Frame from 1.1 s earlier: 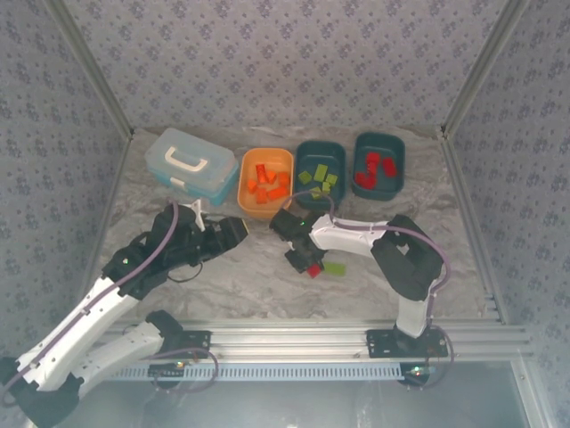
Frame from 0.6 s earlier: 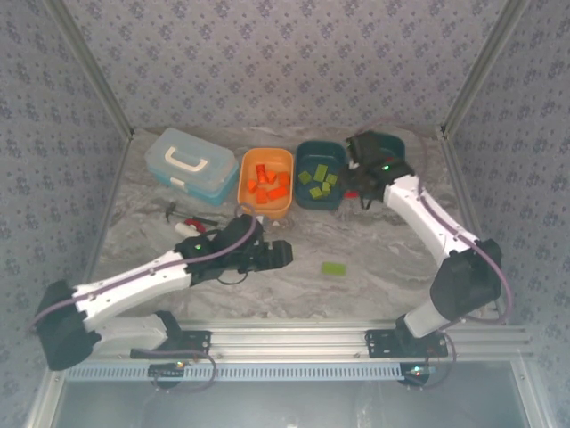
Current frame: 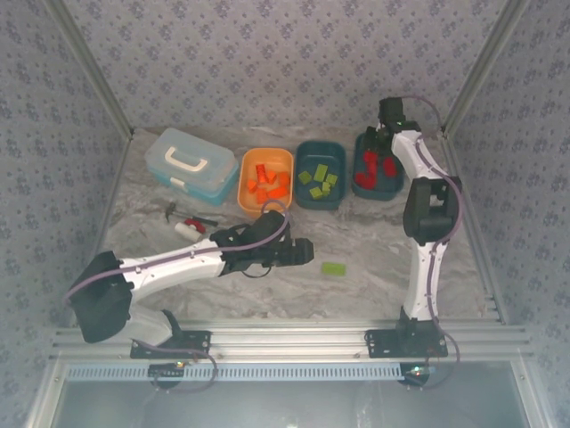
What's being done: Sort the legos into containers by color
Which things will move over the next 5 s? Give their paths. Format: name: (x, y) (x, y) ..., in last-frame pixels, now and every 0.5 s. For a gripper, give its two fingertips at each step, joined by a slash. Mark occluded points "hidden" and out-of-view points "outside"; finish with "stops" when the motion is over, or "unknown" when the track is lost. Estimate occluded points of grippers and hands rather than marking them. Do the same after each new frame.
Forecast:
green lego brick: (334, 268) (334, 268) (334, 268) hidden hidden hidden hidden hidden hidden hidden (306, 169)
robot's left gripper: (287, 256)/(310, 253) (299, 257)/(322, 257) (311, 256)/(340, 264) (320, 265)/(351, 275) (317, 267)/(348, 276) (323, 266)/(344, 271) (317, 257)/(335, 261) (308, 195)/(327, 196) (305, 161)/(322, 161) (305, 157)/(321, 155) (306, 159)/(326, 157)
robot's right gripper: (367, 144)/(376, 148) (361, 151)/(371, 155) (360, 141)/(379, 149) (370, 153)/(399, 163) (372, 200)/(399, 205) (371, 200)/(397, 206) (368, 205)/(391, 207) (364, 201)/(386, 202) (350, 202)/(372, 207) stops

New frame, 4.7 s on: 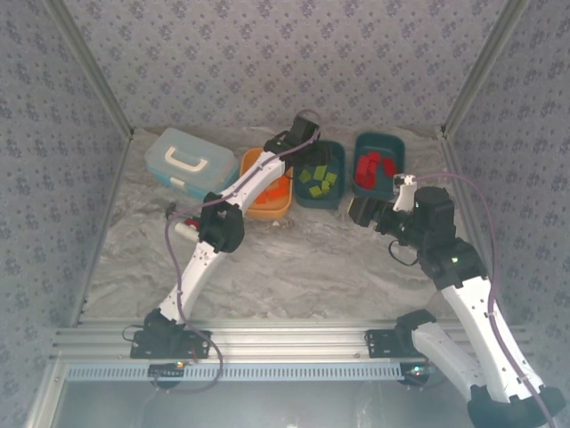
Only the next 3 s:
robot's left gripper: (306, 158)/(324, 156) (305, 157)/(326, 154) (234, 160)/(266, 151) (145, 232)/(180, 221) (146, 228)/(178, 221) (153, 211)/(184, 204) (153, 208)/(183, 202)
robot's right gripper: (351, 202)/(374, 207) (352, 204)/(374, 209) (357, 212)/(387, 221) (383, 215)/(417, 224) (392, 213)/(423, 221) (388, 207)/(419, 212) (384, 203)/(415, 206)

